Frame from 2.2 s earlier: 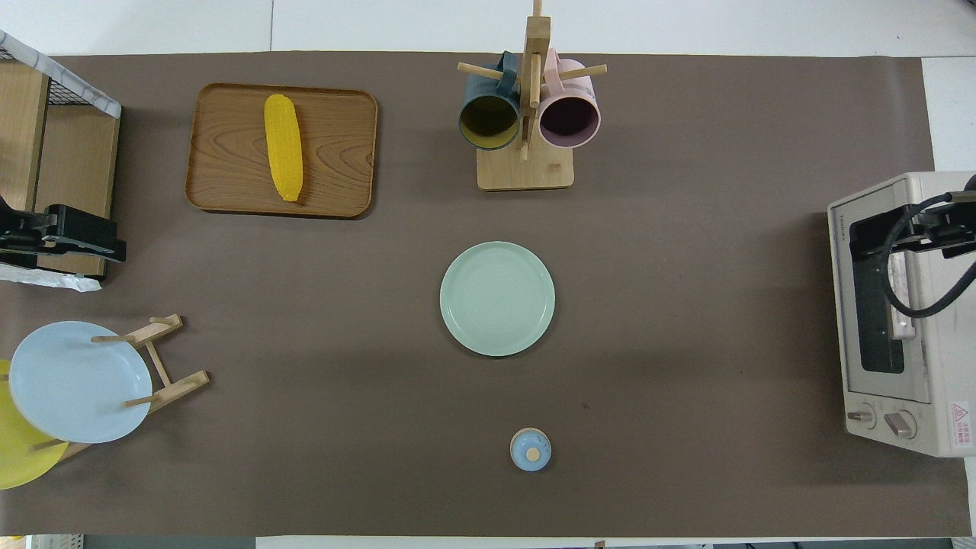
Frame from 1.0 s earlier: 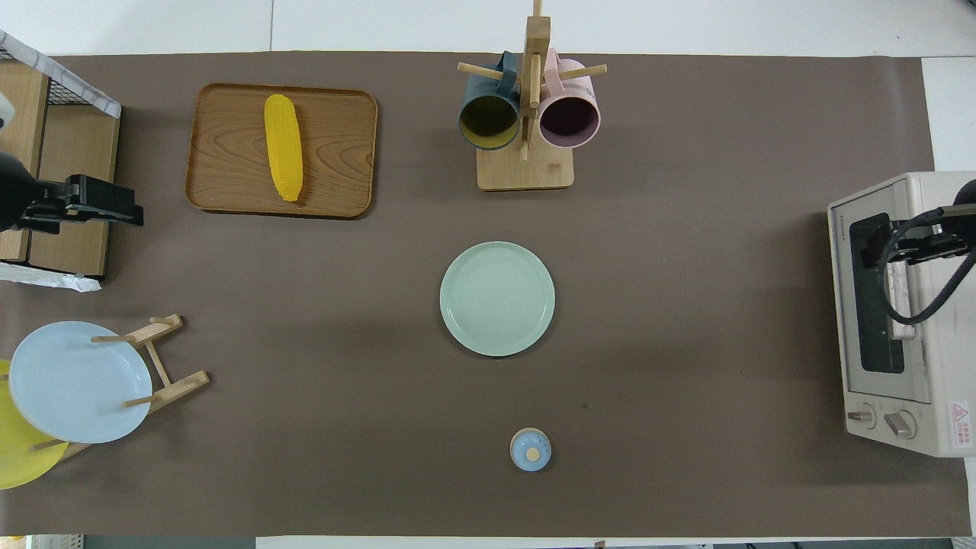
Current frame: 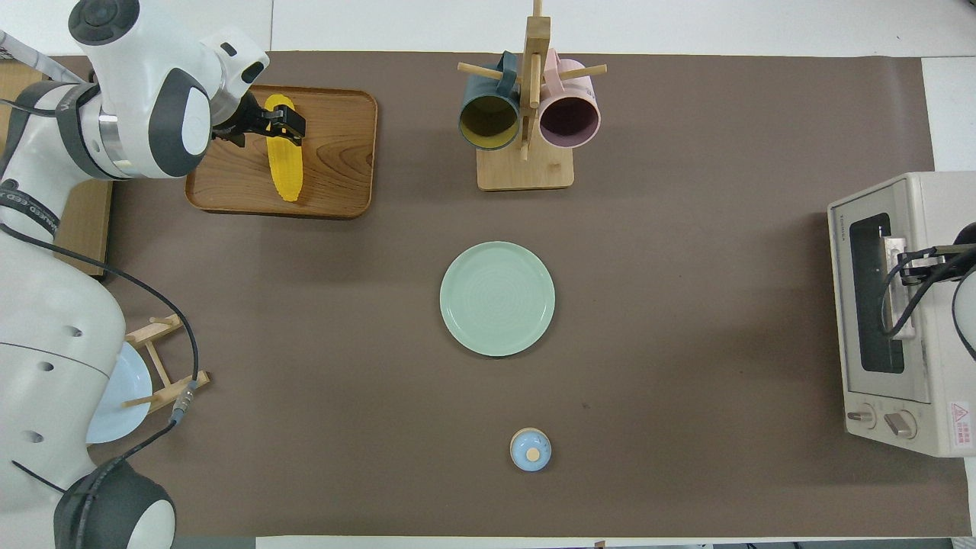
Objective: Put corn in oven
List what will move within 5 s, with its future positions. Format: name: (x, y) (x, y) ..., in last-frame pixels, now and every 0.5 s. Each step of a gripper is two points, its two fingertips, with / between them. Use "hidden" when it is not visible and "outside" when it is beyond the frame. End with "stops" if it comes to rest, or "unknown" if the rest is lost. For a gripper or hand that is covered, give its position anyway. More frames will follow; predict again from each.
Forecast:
yellow corn cob: (284, 146) (283, 147) (285, 149) (335, 182) (447, 273) (490, 306) (496, 306) stops
toaster oven door with glass window: (880, 290) (877, 290) (862, 290) (825, 294) (801, 298) (794, 299) stops
robot's left gripper: (294, 137)/(242, 139) (305, 138)/(256, 139) (298, 138)/(268, 139) (349, 170)/(313, 175) (471, 264)/(437, 267) (511, 291)/(479, 292) (514, 288)/(471, 291) (410, 223)/(350, 232) (220, 183)/(150, 193) (136, 228)/(53, 235) (132, 256)/(49, 265)
robot's right gripper: (909, 276)/(908, 276) (897, 281)/(896, 281) (860, 281)/(859, 281) (788, 285)/(788, 285) (745, 289)/(745, 289) (729, 291)/(728, 291) (702, 287)/(702, 287) (657, 270)/(644, 268) (494, 286)/(468, 281) (452, 290)/(424, 285) (454, 295)/(432, 292)

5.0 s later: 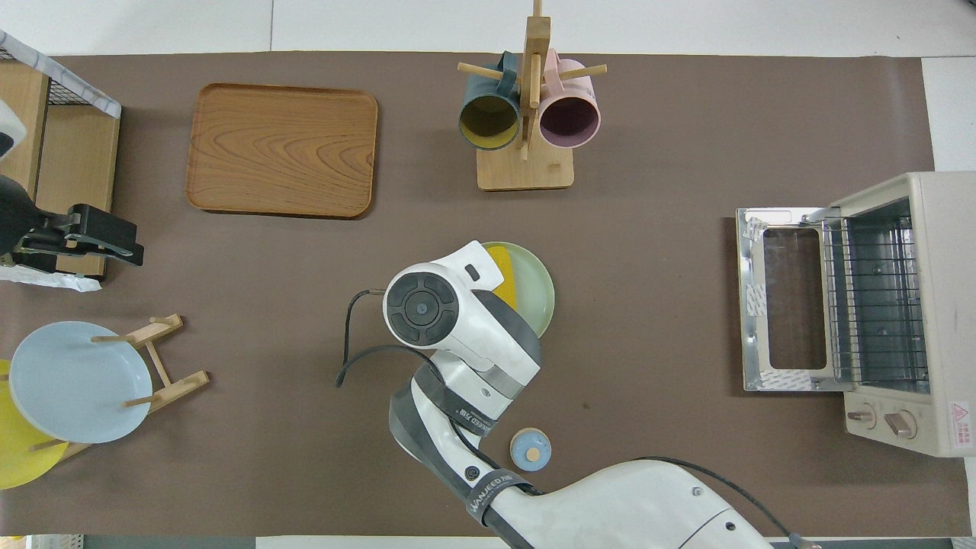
yellow corn cob: (497, 300) (497, 300) (515, 297) (617, 265) (677, 265) (764, 277) (865, 293) (897, 303) hidden hidden (875, 307)
pale green plate: (497, 299) (497, 299) (514, 297) (596, 268) (662, 265) (750, 275) (846, 290) hidden hidden hidden (875, 305)
robot's left gripper: (132, 256)/(50, 264) (126, 259)/(46, 269) (117, 260)/(36, 268) (111, 258)/(28, 262) (110, 264)/(26, 269) (107, 259)/(24, 264) (118, 253)/(37, 258) (118, 253)/(36, 257) (119, 251)/(37, 255) (120, 249)/(39, 253) (123, 244)/(43, 248)
robot's right gripper: (454, 295)/(432, 292) (446, 296)/(439, 294) (459, 295)/(456, 295) (537, 262)/(535, 262) (624, 254)/(623, 254) (731, 259)/(730, 259) (782, 272)/(780, 271) (828, 285)/(826, 285) (830, 292)/(809, 291) (810, 276)/(788, 275) (713, 284)/(713, 284)

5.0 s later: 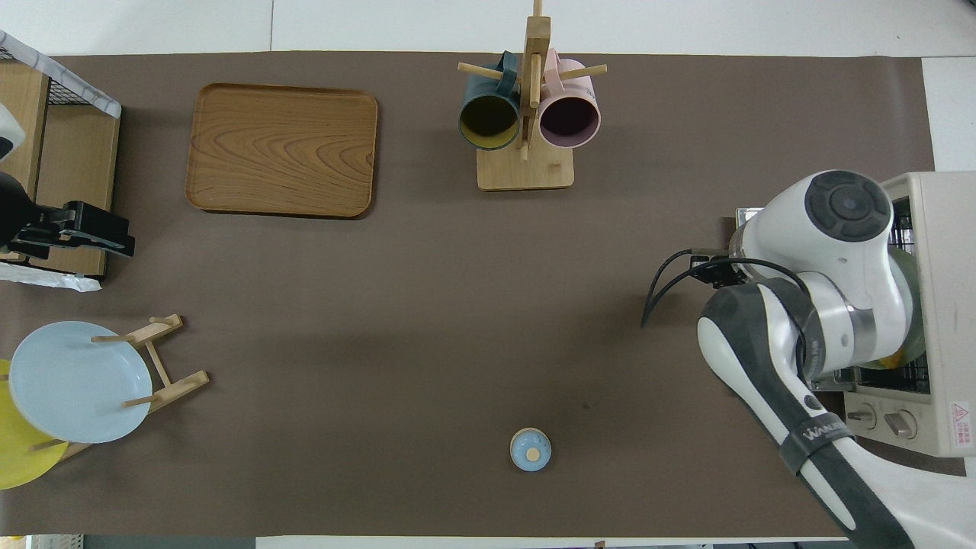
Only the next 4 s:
pale green plate: (875, 305) (875, 305) (875, 305) (880, 305) hidden hidden (909, 305) stops
toaster oven door with glass window: (793, 299) (793, 299) (793, 299) (812, 296) (856, 291) (880, 290) stops
robot's right gripper: (721, 280)/(720, 280) (702, 298)/(701, 298) (726, 297)/(725, 297) (748, 297)/(748, 297) (882, 281)/(881, 281) (902, 260)/(891, 261) (925, 251)/(905, 251) (940, 242)/(852, 249) (957, 258)/(862, 267)

